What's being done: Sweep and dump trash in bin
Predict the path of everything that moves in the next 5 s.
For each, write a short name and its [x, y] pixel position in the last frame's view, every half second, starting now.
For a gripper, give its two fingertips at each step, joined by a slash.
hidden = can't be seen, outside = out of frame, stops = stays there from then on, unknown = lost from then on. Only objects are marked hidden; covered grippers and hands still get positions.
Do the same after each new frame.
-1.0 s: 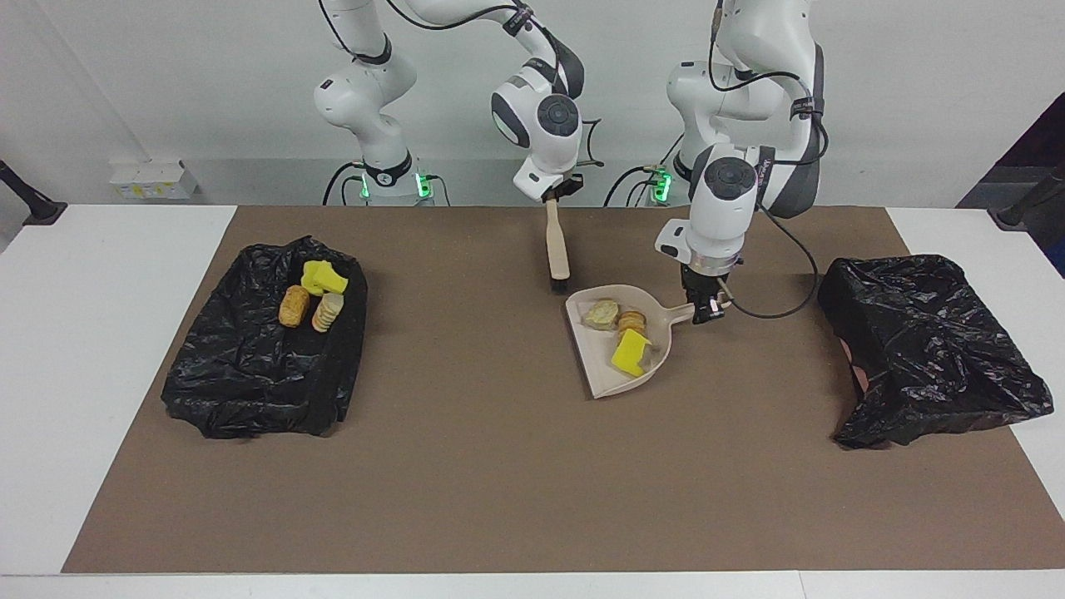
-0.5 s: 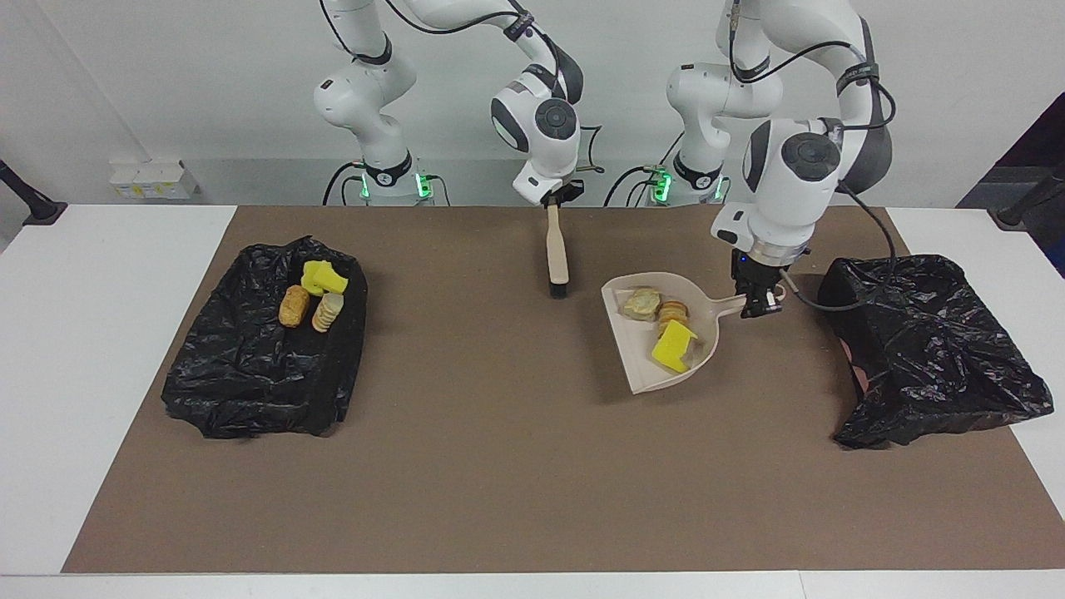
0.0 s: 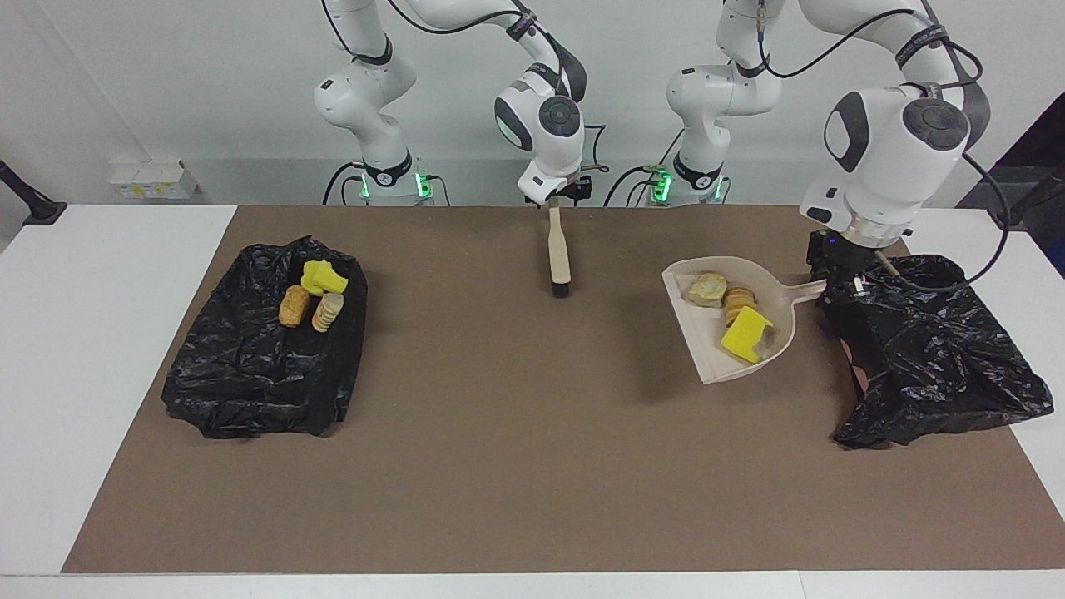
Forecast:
beige dustpan: [734, 314] [821, 303] [913, 292] [980, 293] [1011, 293] [989, 292] [876, 318] [752, 331] [642, 332] [577, 354] [557, 379]
yellow sponge piece: [745, 333] [841, 320] [927, 309] [970, 319] [948, 342] [948, 356] stops
brown striped pastry: [739, 303] [824, 293] [910, 281] [951, 293] [928, 316] [925, 311] hidden [925, 311] stops
pale bread piece: [706, 289] [793, 280] [871, 270] [909, 289] [899, 332] [900, 334] hidden [900, 334] stops
robot's left gripper: [815, 289]/[823, 303] [898, 273]/[909, 286] [1010, 247]/[1022, 259] outside outside outside [965, 255]/[982, 266] [789, 263]/[806, 272] [664, 254]/[680, 259] [583, 288]/[598, 292] [562, 312]/[577, 314]
robot's right gripper: [541, 206]/[573, 204] [510, 245]/[552, 246] [425, 273]/[473, 276] [319, 247]/[374, 252] [235, 188]/[293, 199] [236, 180]/[297, 180] [226, 187]/[285, 188] [220, 187]/[280, 189] stops

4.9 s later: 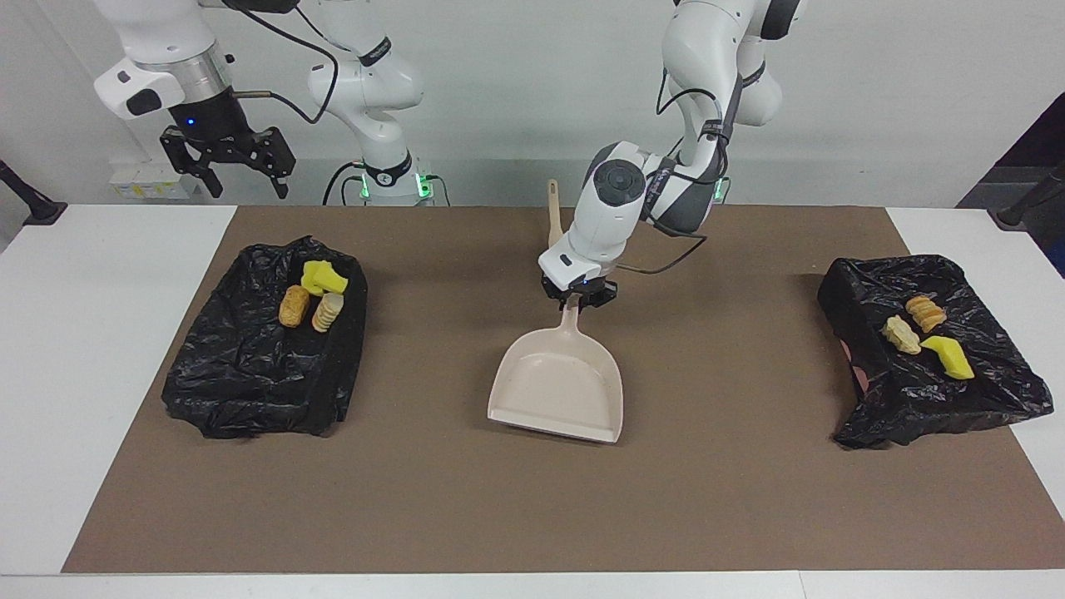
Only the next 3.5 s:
robot's left gripper: [562, 308]/[577, 311] [561, 321]/[580, 324] [594, 327]/[640, 331] [678, 323]/[728, 329] [793, 288]/[848, 295] [829, 229]/[886, 230] [818, 209]/[874, 208] [819, 214]/[875, 214]

